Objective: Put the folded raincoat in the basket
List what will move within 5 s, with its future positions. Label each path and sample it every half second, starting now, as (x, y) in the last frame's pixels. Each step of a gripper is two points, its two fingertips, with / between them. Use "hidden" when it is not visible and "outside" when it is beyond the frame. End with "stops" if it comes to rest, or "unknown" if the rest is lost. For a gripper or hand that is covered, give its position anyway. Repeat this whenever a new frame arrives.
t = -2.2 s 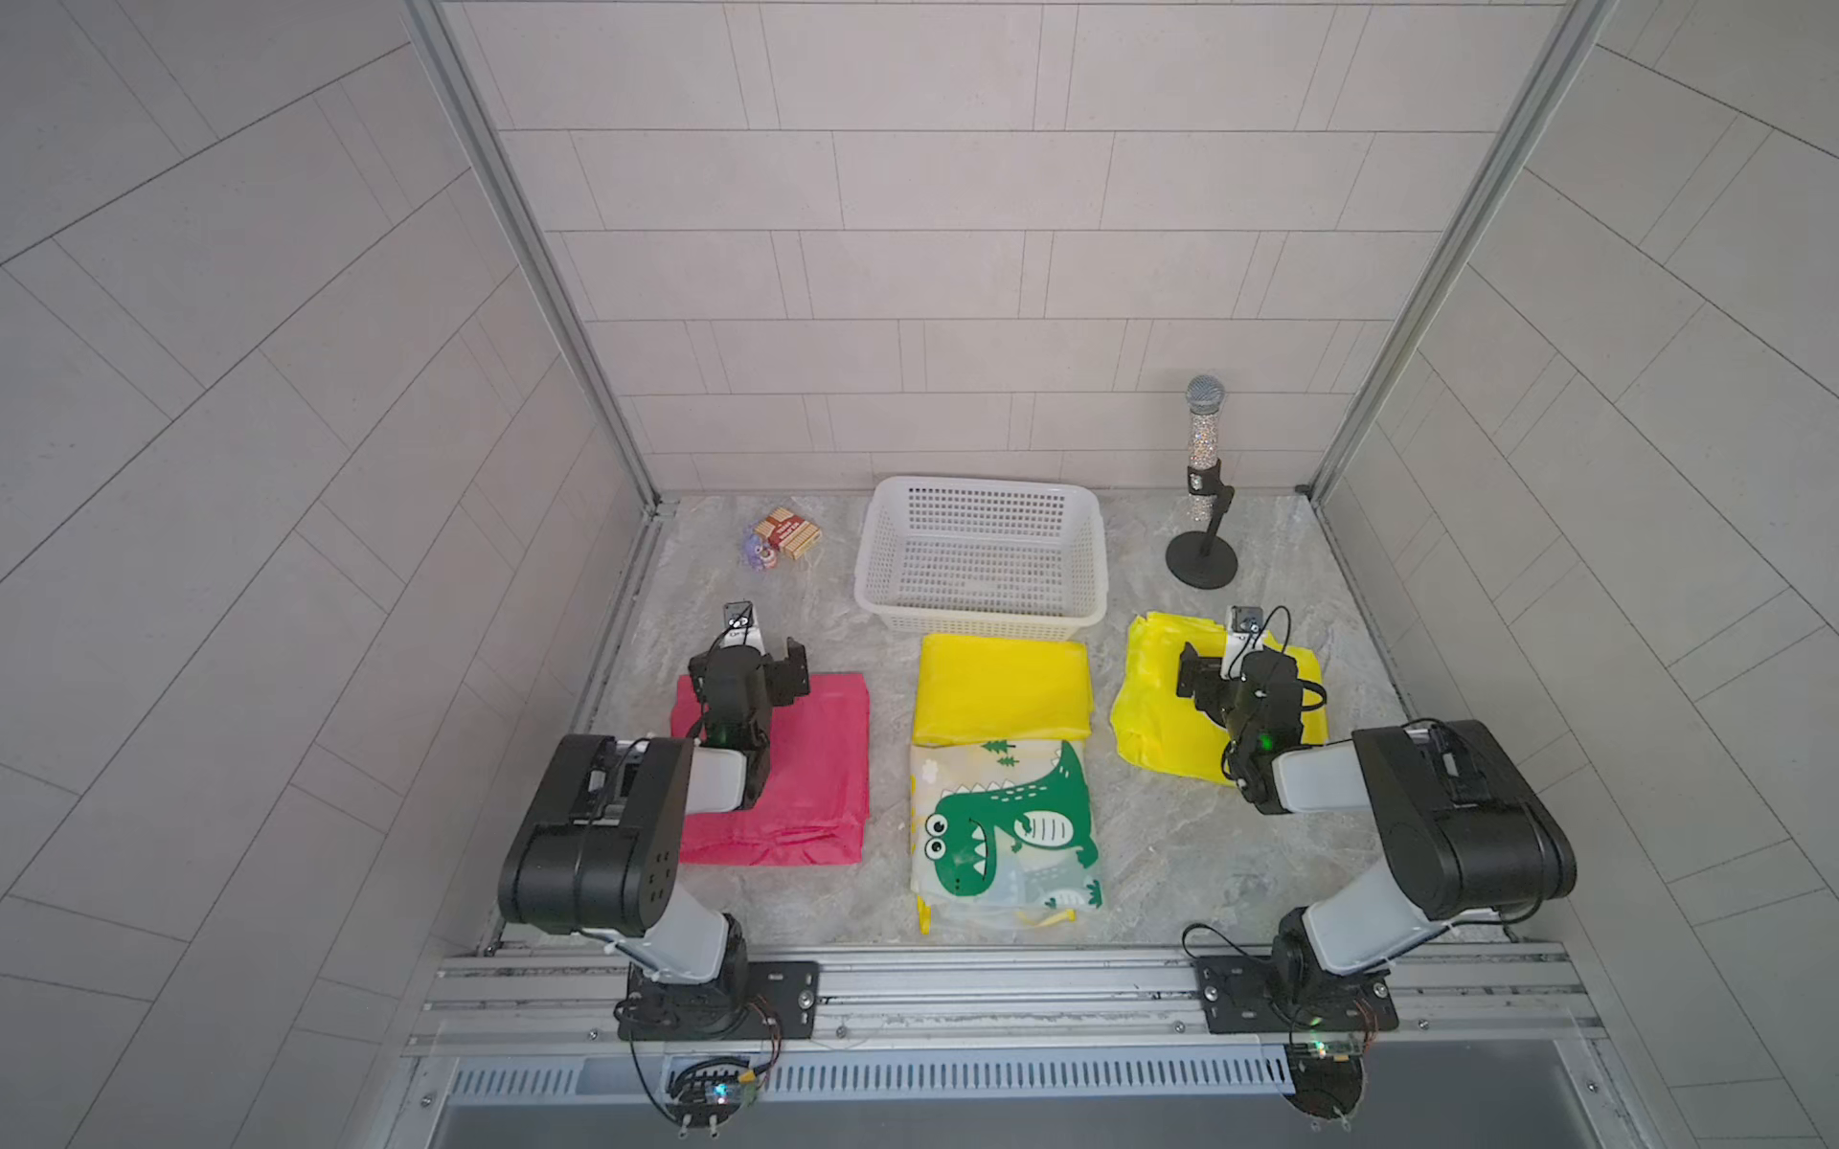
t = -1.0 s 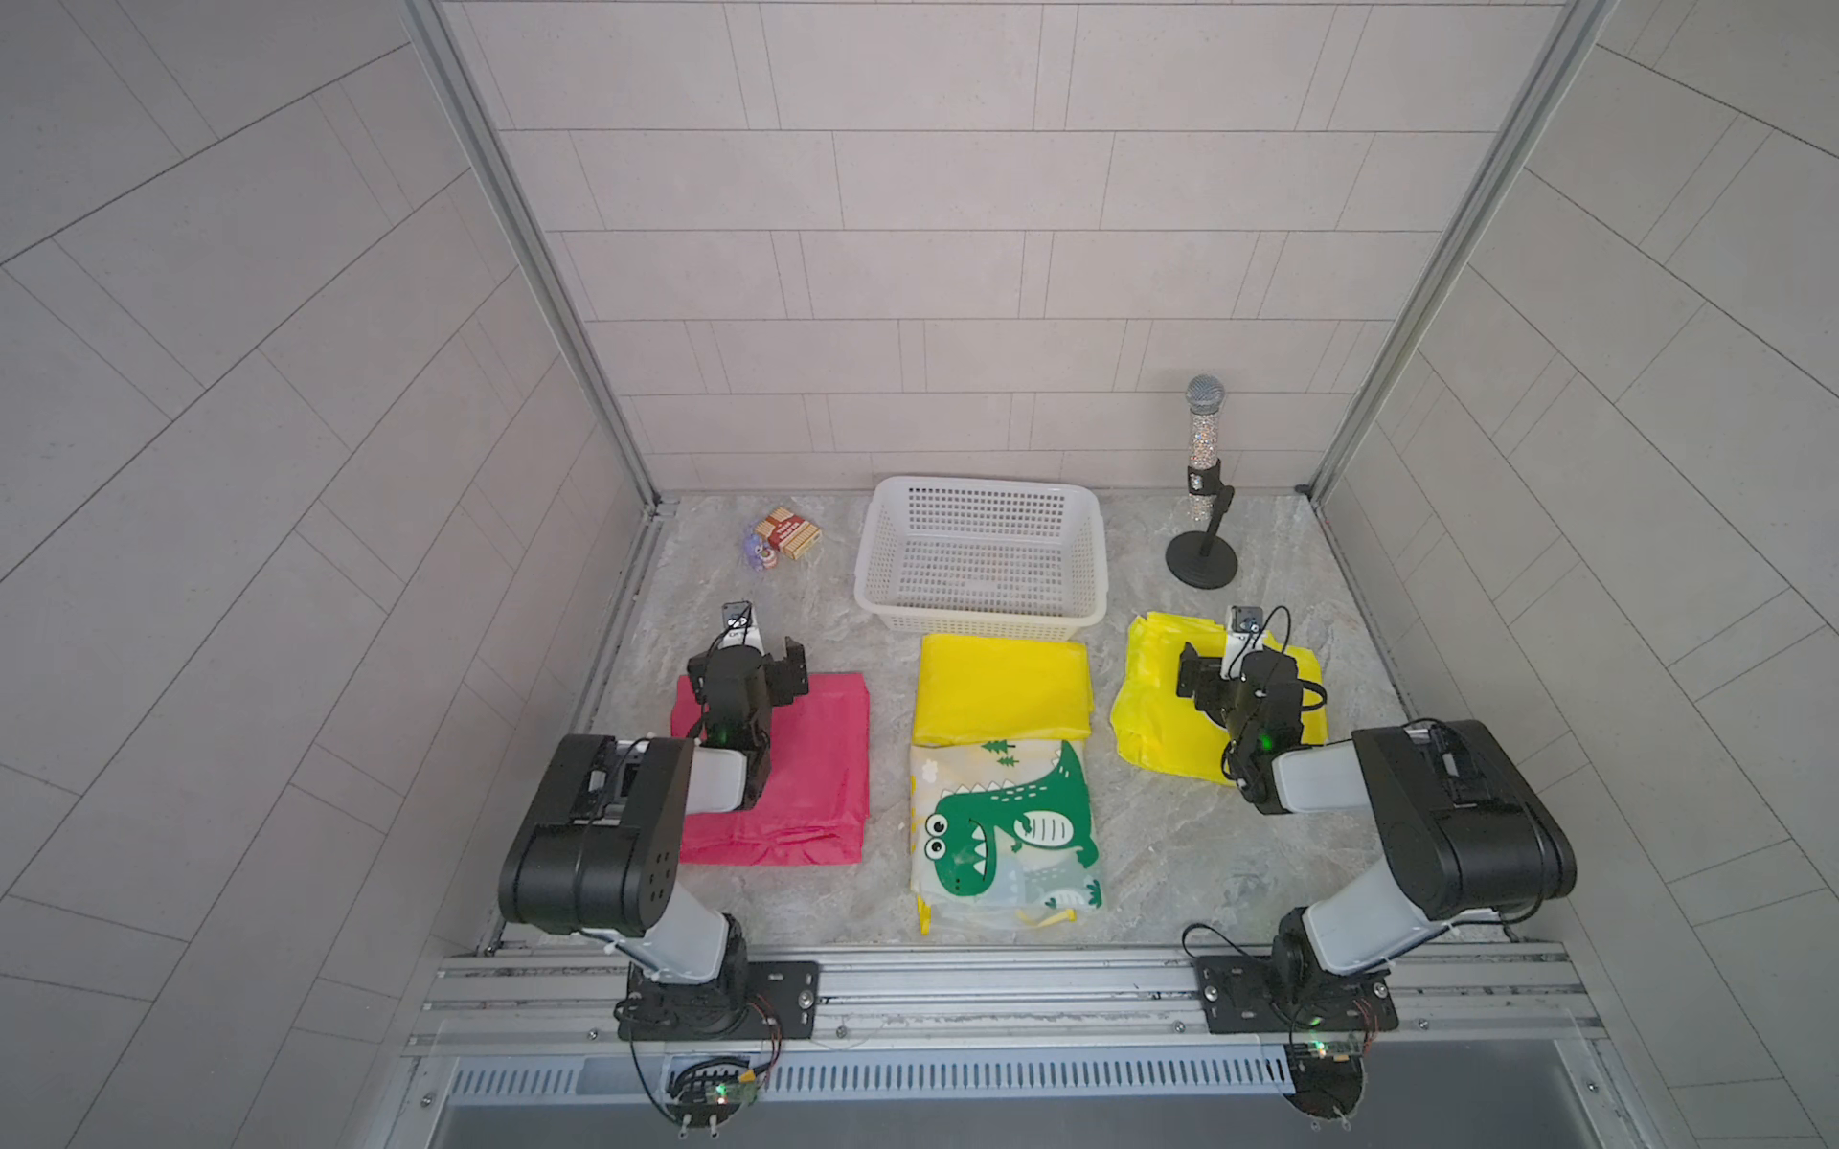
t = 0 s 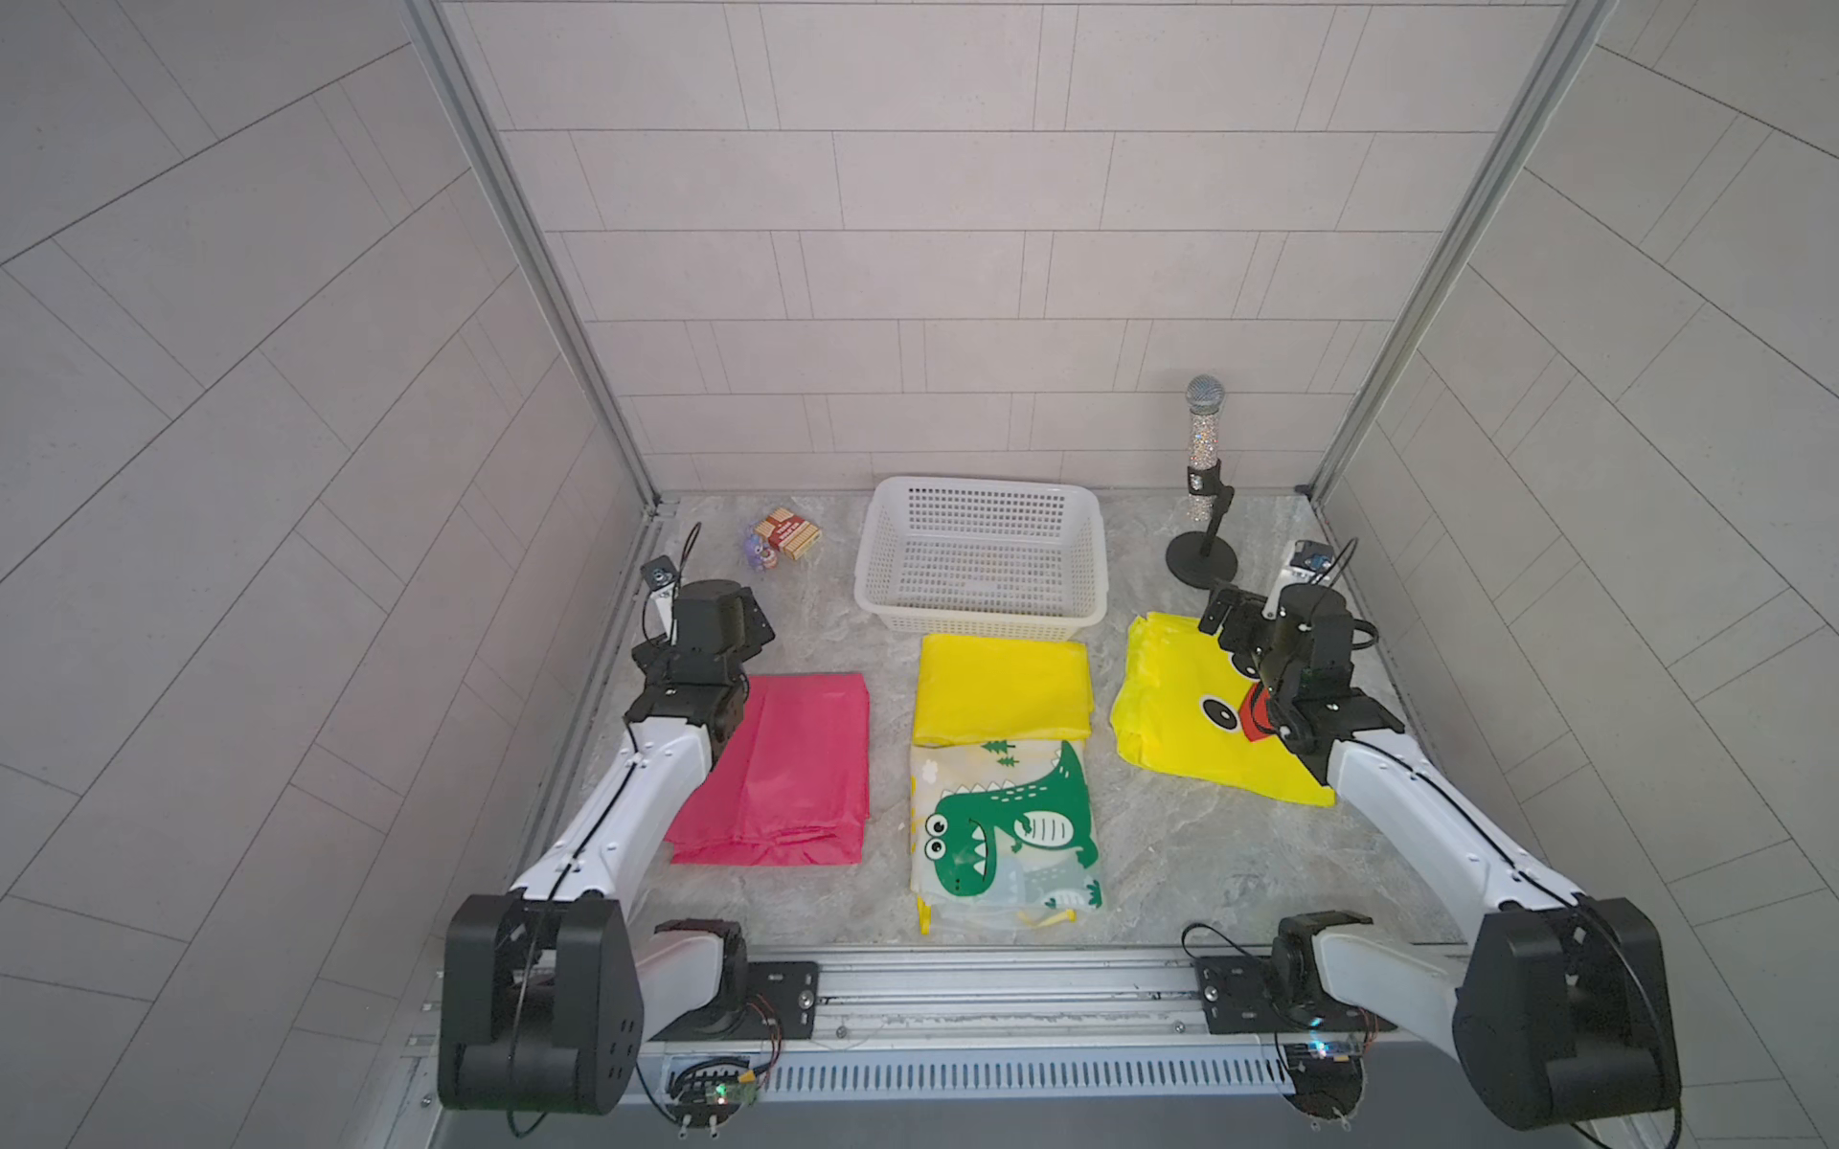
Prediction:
folded dinosaur-print raincoat: (1006, 833) (1006, 833) (1006, 833) (1006, 833) (1006, 833) (1004, 834) (1001, 836) (995, 838) (1001, 836) (1004, 802) (1005, 761)
left gripper: (693, 583)/(759, 597) (770, 629)/(815, 668) (871, 710)/(891, 750) (907, 757)/(921, 804) (918, 788)/(929, 836) (929, 805)/(939, 844) (931, 821)/(937, 842) (931, 827)/(937, 842) (933, 827)/(939, 842) (935, 793)/(941, 807) (936, 750)/(942, 764)
right gripper: (1213, 595)/(1282, 589) (1153, 682)/(1182, 647) (1112, 770)/(1121, 727) (1089, 799)/(1101, 755) (1057, 825)/(1070, 781) (1045, 829)/(1058, 796) (1036, 828)/(1046, 810) (1039, 827)/(1045, 813) (1045, 825)/(1051, 811) (1048, 793)/(1054, 779) (1051, 754)/(1056, 740)

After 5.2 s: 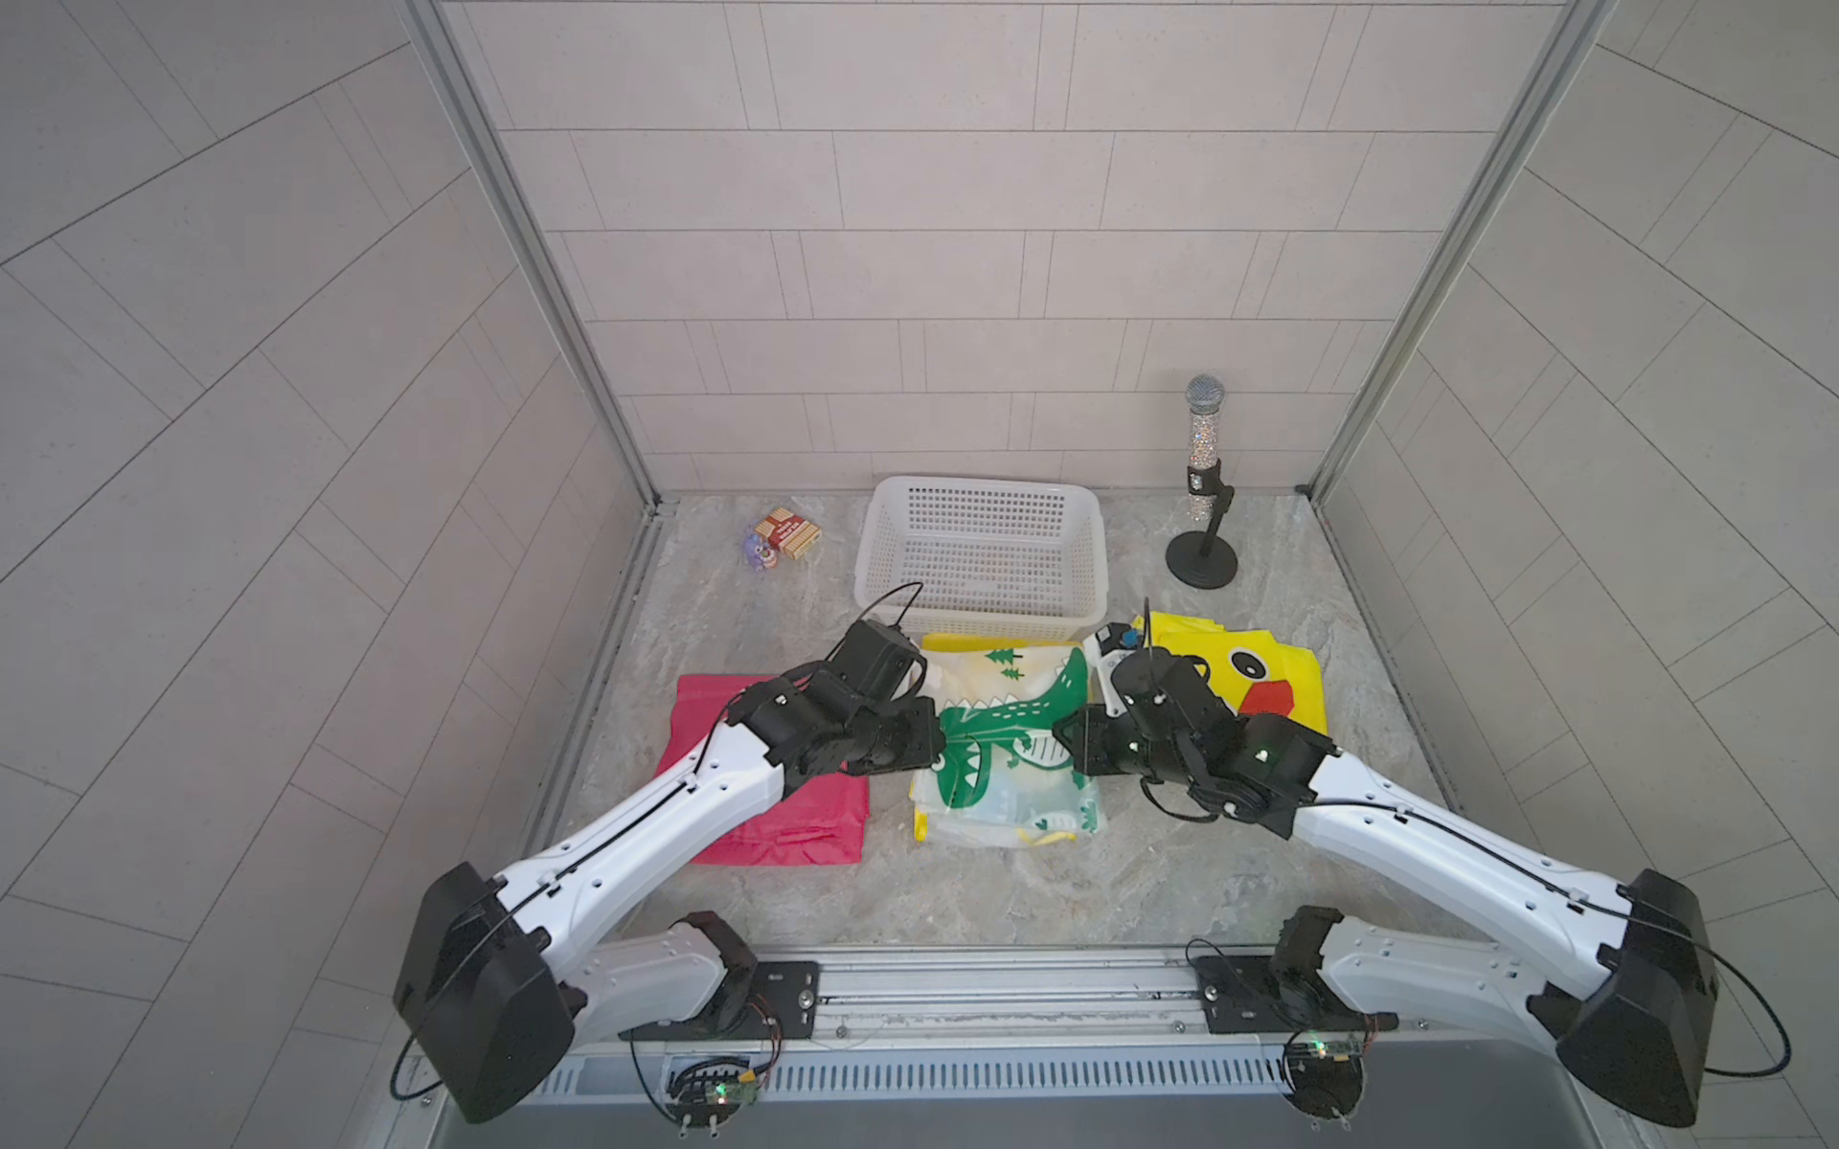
folded dinosaur-print raincoat: (1006, 744) (999, 687) (988, 621) (982, 555) (983, 529) (974, 540) (974, 554) stops
left gripper: (937, 732)/(942, 747) (933, 666)/(939, 680) (929, 594)/(934, 608) (930, 526)/(936, 540) (934, 500)/(940, 514) (942, 471)/(954, 508) (946, 460)/(956, 503) (947, 446)/(956, 495) (968, 432)/(966, 484) (925, 372)/(947, 389) (782, 337)/(865, 333)
right gripper: (1052, 738)/(1057, 724) (1041, 677)/(1047, 663) (1031, 611)/(1037, 596) (1028, 549)/(1034, 534) (1020, 520)/(1026, 508) (1009, 529)/(1034, 494) (1023, 523)/(1052, 487) (1048, 531)/(1083, 498) (1087, 561)/(1137, 539) (1113, 593)/(1172, 579) (1122, 610)/(1185, 596)

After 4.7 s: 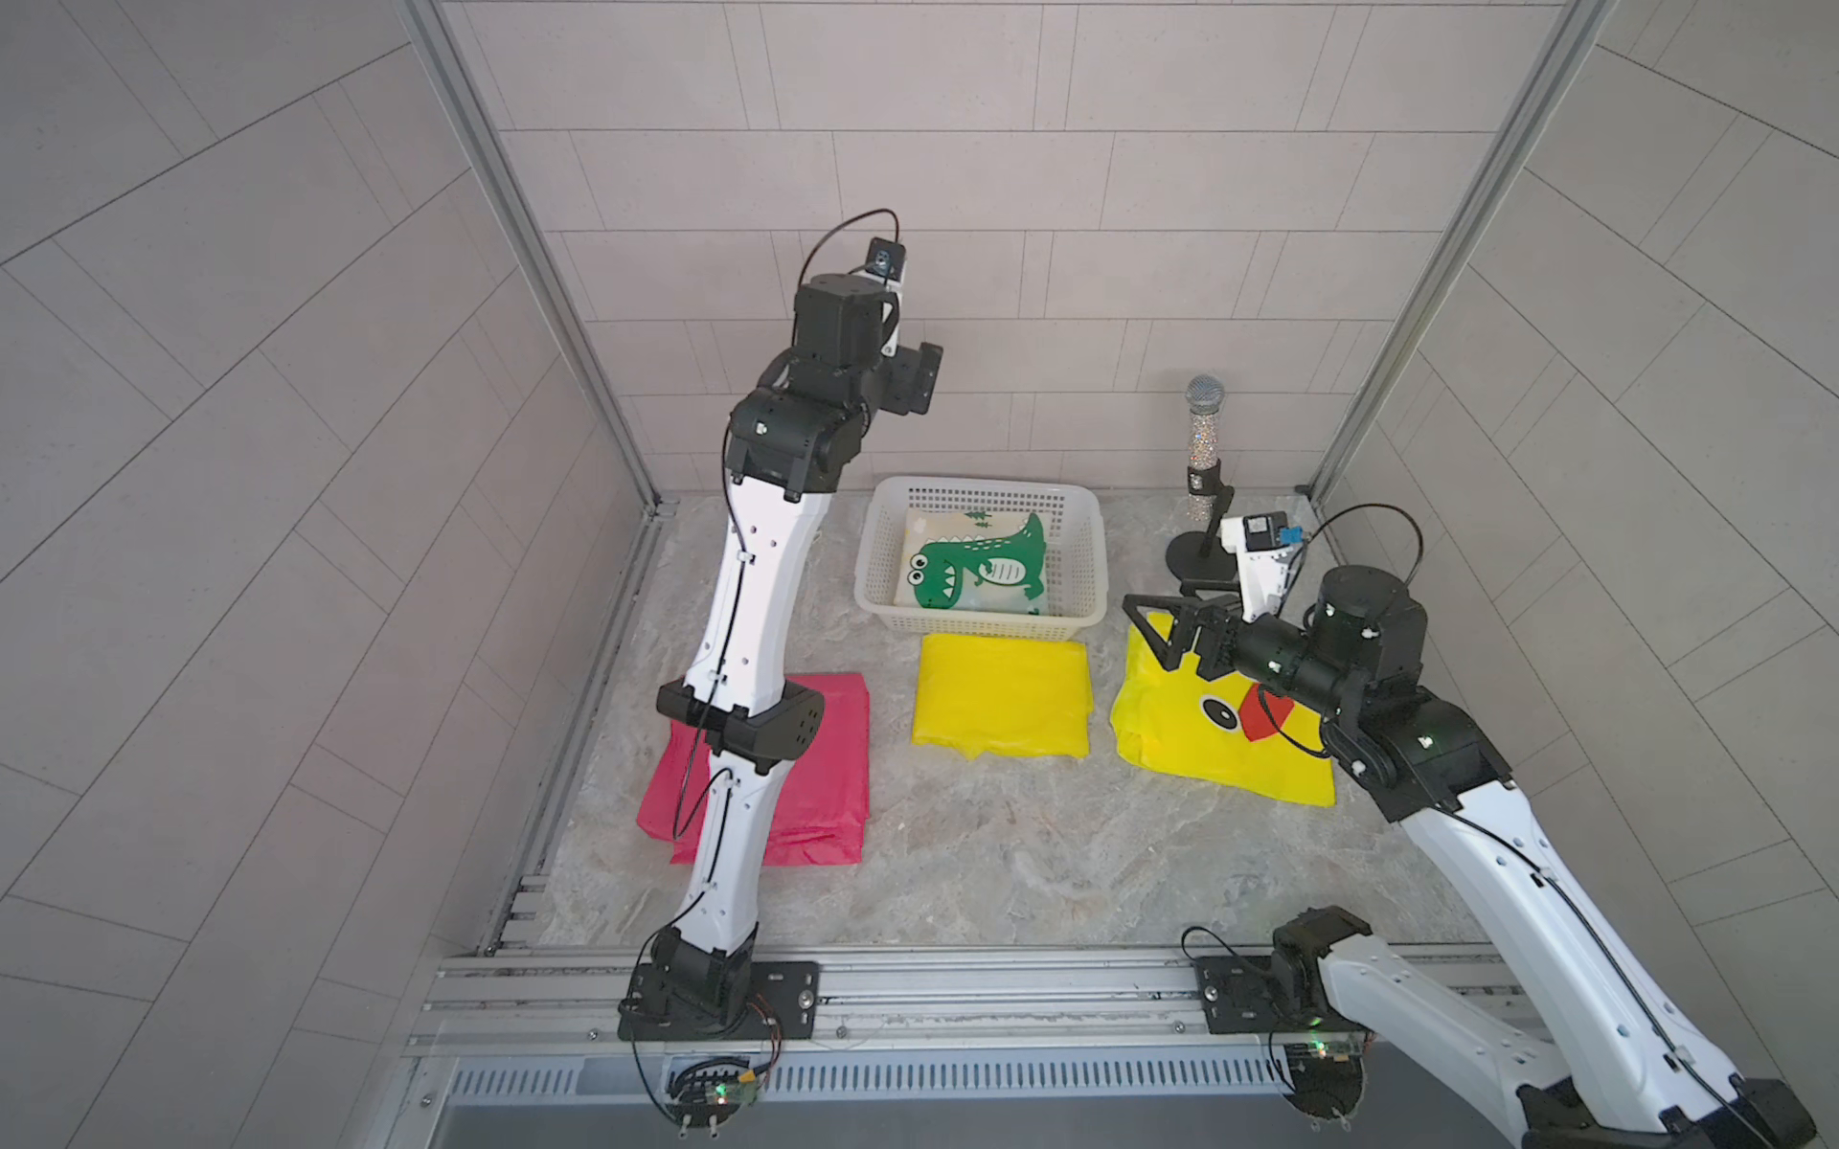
folded pink raincoat: (762, 770) (762, 770) (762, 770) (762, 770) (762, 770) (769, 776) (821, 792) (854, 805) stops
left gripper: (908, 348)/(940, 350) (698, 330)/(816, 322) (701, 615)/(799, 609) (688, 635)/(763, 670) (669, 643)/(734, 683) (675, 648)/(737, 688) (716, 669)/(773, 707) (754, 711)/(802, 753) (778, 754)/(818, 802) stops
right gripper: (1123, 606)/(1187, 595) (1121, 612)/(1184, 597) (1011, 707)/(1069, 681) (905, 767)/(932, 734) (836, 781)/(852, 744) (856, 776)/(861, 761) (909, 790)/(915, 776) (938, 798)/(947, 780) (944, 800)/(958, 772) (926, 797)/(946, 761) (916, 798)/(934, 769)

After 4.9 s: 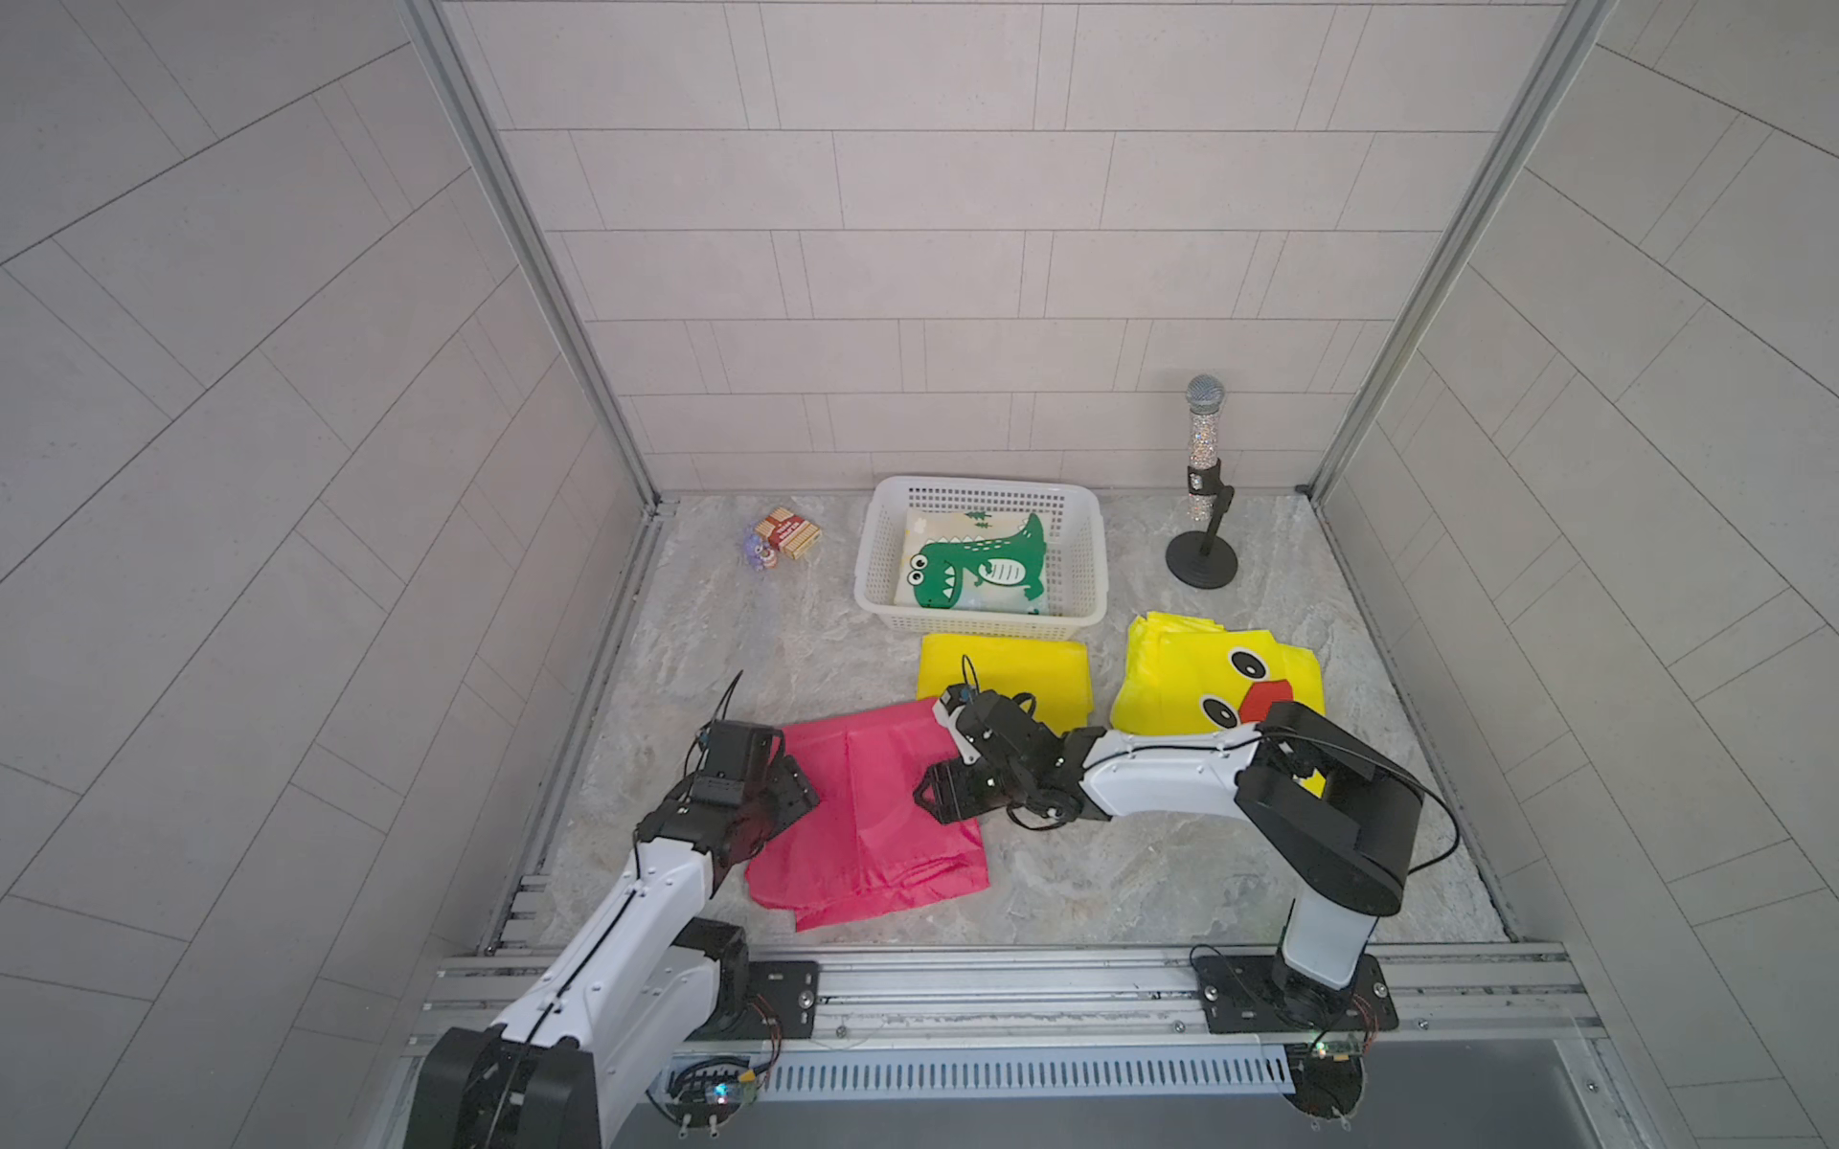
folded pink raincoat: (859, 813) (859, 814) (853, 778) (868, 701) (917, 583) (942, 563) (967, 543) stops
left gripper: (779, 750)/(816, 799) (796, 791)/(810, 811) (793, 758)/(805, 776) (805, 678)/(813, 692) (865, 546)/(874, 560) (895, 523)/(904, 537) (926, 500)/(934, 515) (933, 472)/(945, 506) (944, 425)/(955, 468) (949, 424)/(961, 466) (931, 439)/(948, 474)
right gripper: (914, 799)/(934, 764) (924, 791)/(932, 780) (911, 758)/(919, 747) (928, 687)/(937, 675) (974, 577)/(983, 566) (998, 560)/(1006, 548) (1022, 542)/(1028, 530) (1024, 536)/(1046, 504) (1041, 513)/(1063, 479) (1043, 471)/(1074, 442) (1023, 514)/(1046, 480)

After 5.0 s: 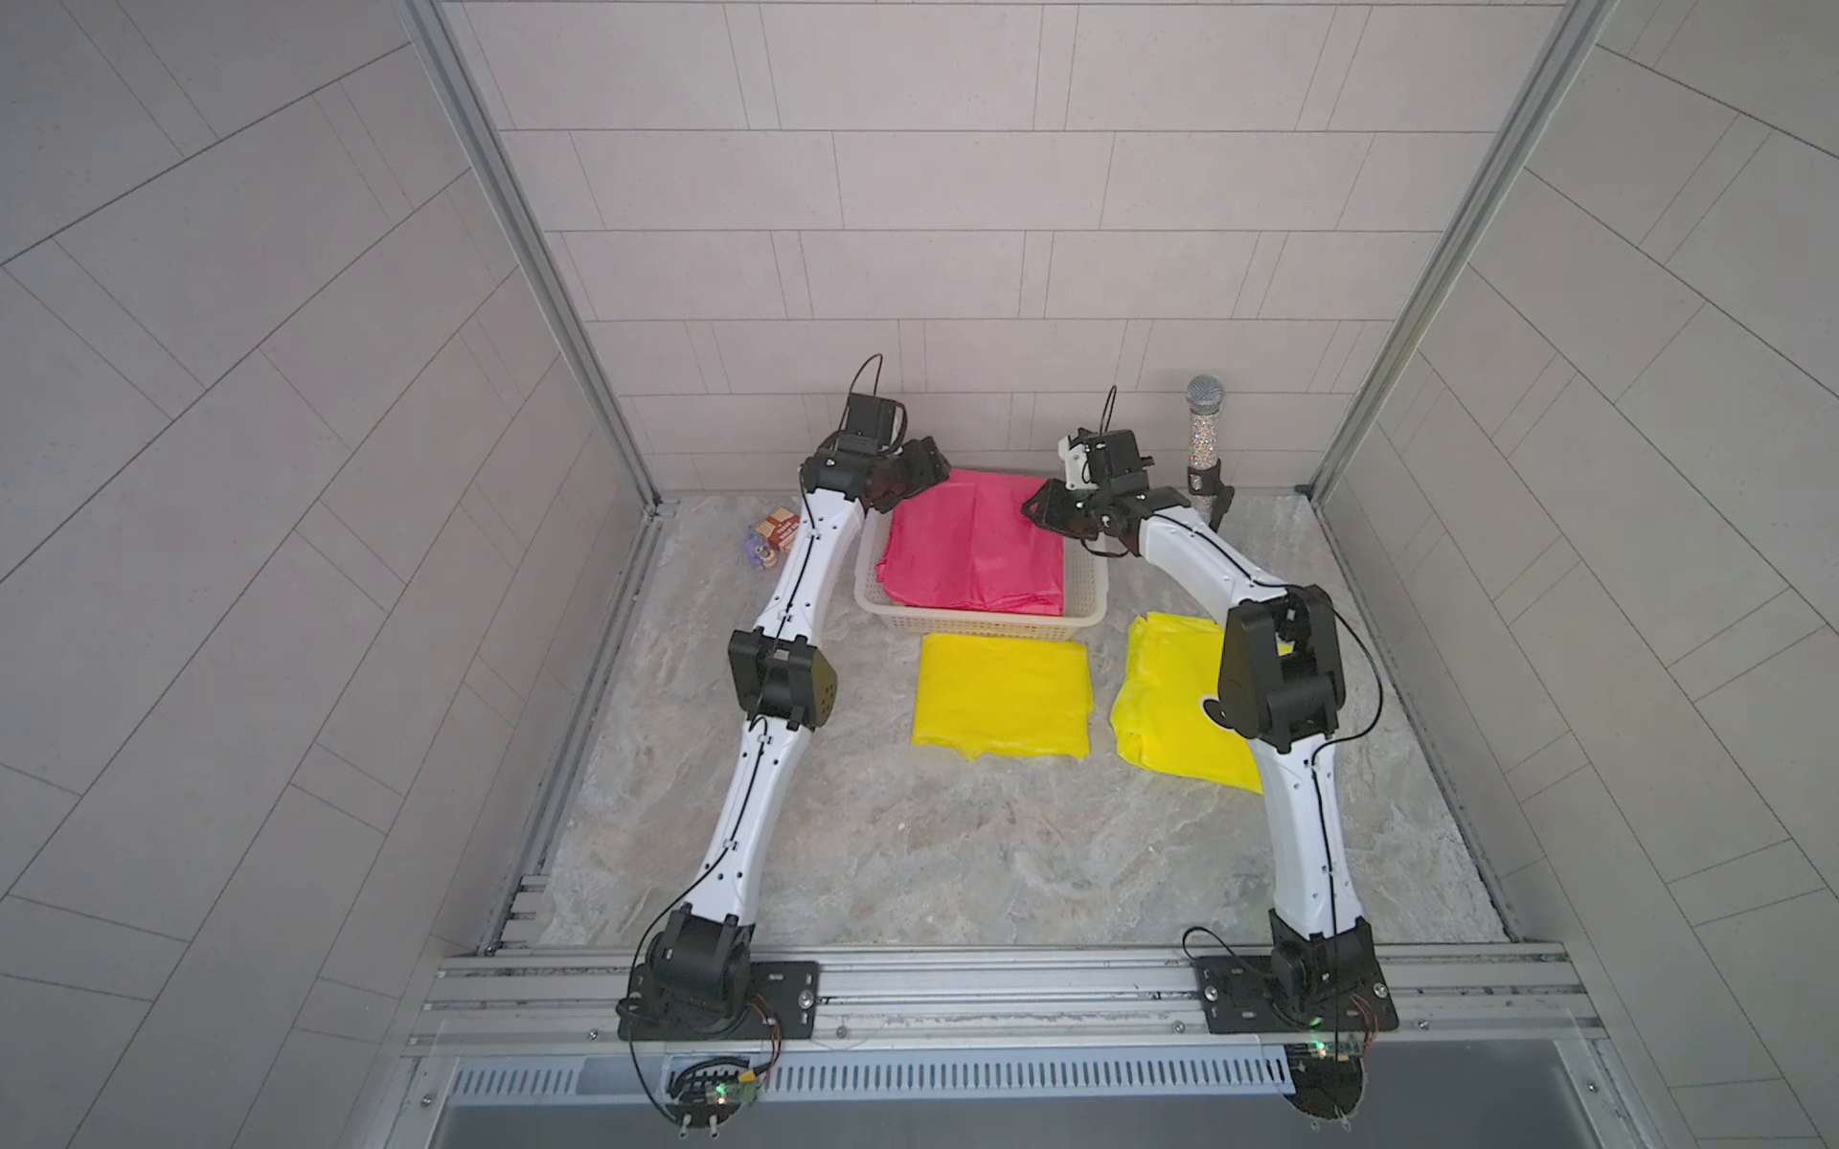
left gripper: (931, 439)/(948, 474) (940, 474)/(954, 508) (942, 483)/(957, 517) (942, 445)/(957, 485) (956, 458)/(965, 507) (962, 411)/(979, 431) (807, 344)/(892, 339) (644, 314)/(756, 307) (350, 259)/(533, 240) (696, 596)/(791, 593) (712, 657)/(794, 655)
right gripper: (1023, 514)/(1046, 480) (1023, 526)/(1046, 494) (1023, 531)/(1046, 503) (1031, 513)/(1059, 481) (1024, 565)/(1050, 531) (1060, 566)/(1102, 550) (1101, 619)/(1152, 605) (1071, 710)/(1123, 687) (1064, 723)/(1118, 702) (1050, 727)/(1098, 704) (1016, 714)/(1059, 694)

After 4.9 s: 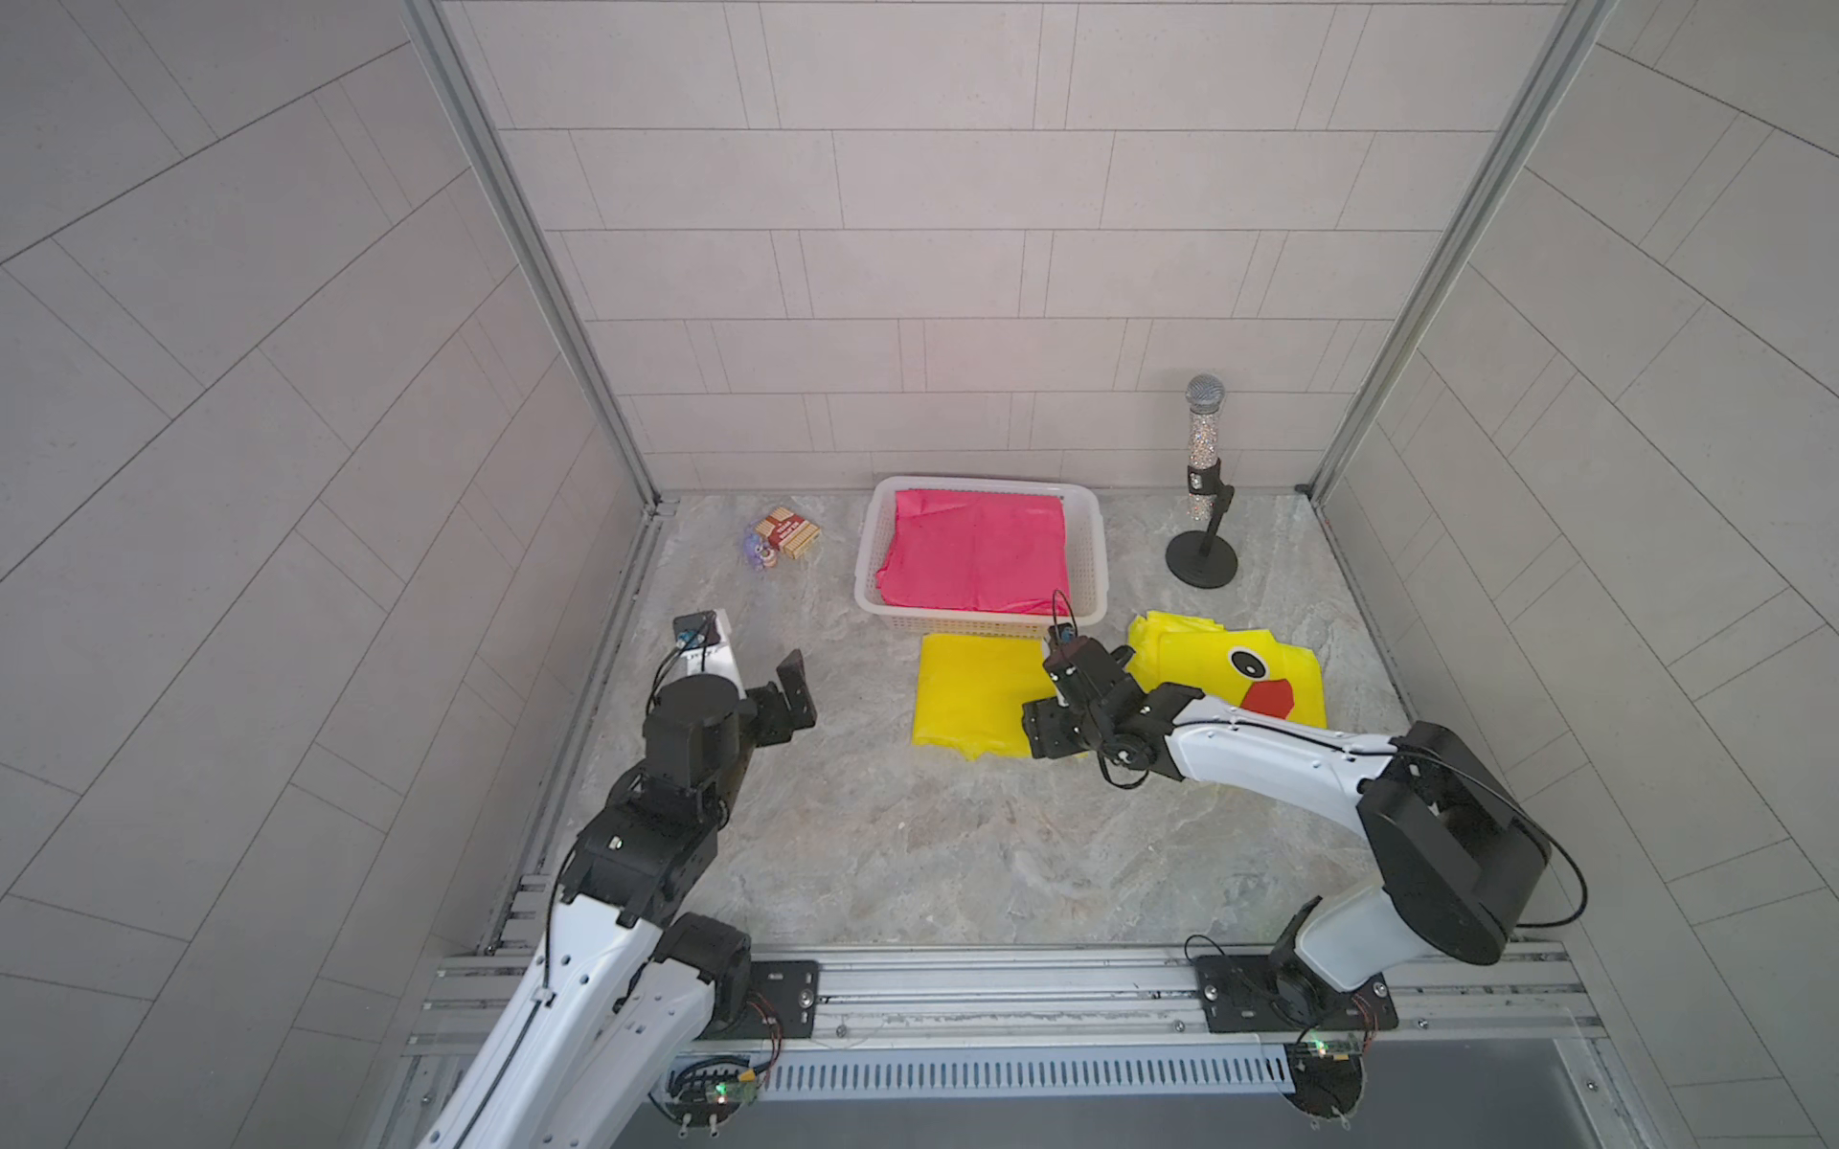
folded plain yellow raincoat: (1003, 695) (1003, 695) (1005, 722) (1006, 730) (1006, 730) (1006, 730) (1004, 728) (993, 721) (988, 718) stops
left gripper: (710, 652)/(796, 649) (718, 669)/(790, 672) (764, 697)/(822, 713) (822, 692)/(859, 735) (862, 681)/(889, 735) (897, 681)/(911, 732) (905, 685)/(915, 736) (919, 694)/(920, 742) (930, 698)/(928, 744) (931, 698)/(928, 744) (912, 717)/(909, 736)
right gripper: (1023, 715)/(1069, 695) (997, 710)/(1031, 689) (999, 757)/(1027, 728) (1043, 755)/(1052, 712) (1083, 764)/(1089, 718) (1069, 761)/(1077, 715) (1049, 744)/(1057, 698) (1035, 730)/(1040, 686) (1031, 732)/(1034, 686) (1031, 732)/(1034, 689) (1026, 735)/(1026, 716)

